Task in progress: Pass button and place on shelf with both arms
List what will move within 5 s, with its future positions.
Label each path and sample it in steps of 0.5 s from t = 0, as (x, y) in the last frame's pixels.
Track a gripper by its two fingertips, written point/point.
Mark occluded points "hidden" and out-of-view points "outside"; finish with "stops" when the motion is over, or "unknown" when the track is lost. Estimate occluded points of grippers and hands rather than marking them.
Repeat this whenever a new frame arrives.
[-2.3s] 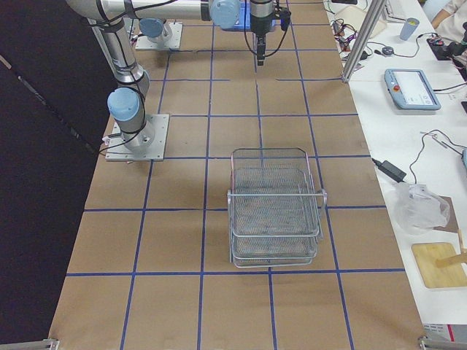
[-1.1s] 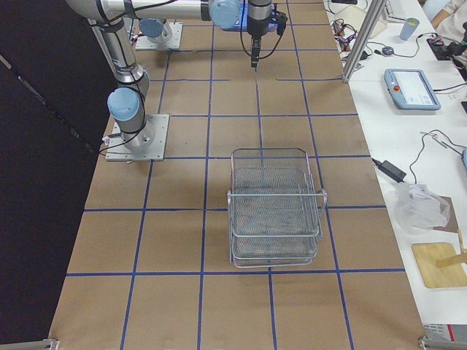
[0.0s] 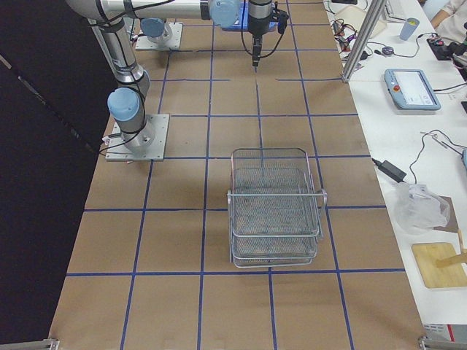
robot's left gripper: outside outside outside outside outside (247, 4)/(261, 4) (248, 10)/(262, 10) (247, 15)/(261, 14) stops

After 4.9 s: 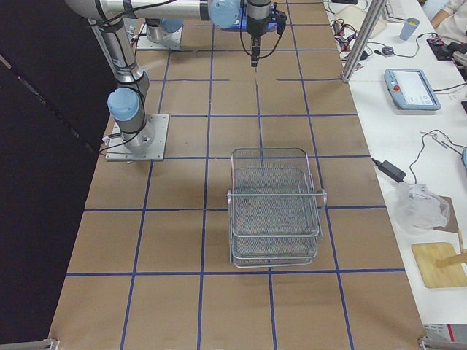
robot's left gripper: (245, 16)/(258, 15) (245, 16)/(258, 16) (248, 18)/(254, 18) (249, 16)/(255, 16) (254, 11)/(261, 11) (257, 14)/(265, 14) (253, 24)/(261, 24) (248, 33)/(257, 34) (248, 39)/(256, 39) stops
robot's right gripper: (255, 51)/(254, 66) (255, 51)/(254, 66) (256, 51)/(255, 66) (257, 51)/(257, 65) (257, 50)/(257, 65) (257, 50)/(257, 65) (254, 44)/(260, 60) (248, 35)/(264, 47) (241, 35)/(262, 40) (238, 42)/(260, 41) (238, 45)/(259, 44)

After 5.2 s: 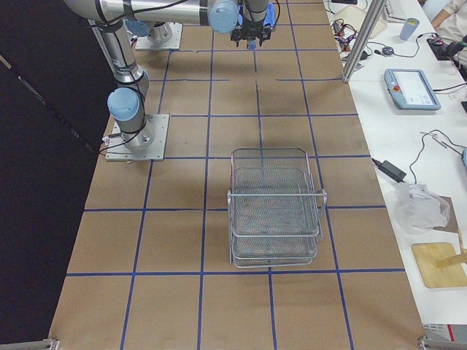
red-capped push button with blue base: (251, 41) (251, 41) (251, 41) (251, 40) (251, 39) (252, 39) (253, 41) (257, 55) (263, 85) (265, 123) (264, 151)
robot's left gripper: (245, 40)/(254, 40) (245, 39)/(254, 39) (245, 38)/(254, 38) (244, 37)/(253, 37) (244, 37)/(253, 37) (241, 35)/(255, 35) (240, 32)/(257, 31) (253, 19)/(269, 17) (250, 1)/(263, 5) outside outside
robot's right gripper: (238, 45)/(259, 45) (237, 46)/(258, 46) (238, 43)/(259, 44) (244, 44)/(255, 44) (246, 43)/(256, 43) (247, 44)/(256, 43) (247, 44)/(256, 44) (252, 55)/(261, 55) (260, 85)/(271, 84) (257, 128)/(268, 127) (262, 161)/(274, 160)

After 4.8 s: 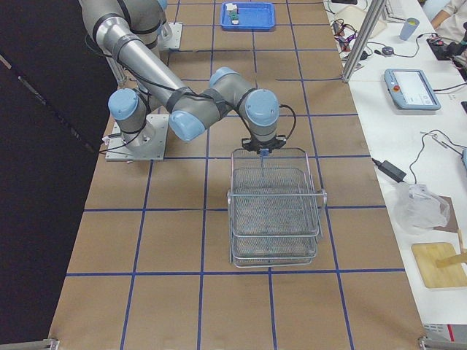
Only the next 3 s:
red-capped push button with blue base: (264, 149) (265, 155) (266, 160) (266, 166) stops
robot's right gripper: (259, 151)/(270, 150) (262, 165)/(276, 164) (253, 139)/(278, 141) (246, 69)/(269, 75) (244, 40)/(263, 49) (259, 42)/(269, 56) (261, 43)/(266, 57)

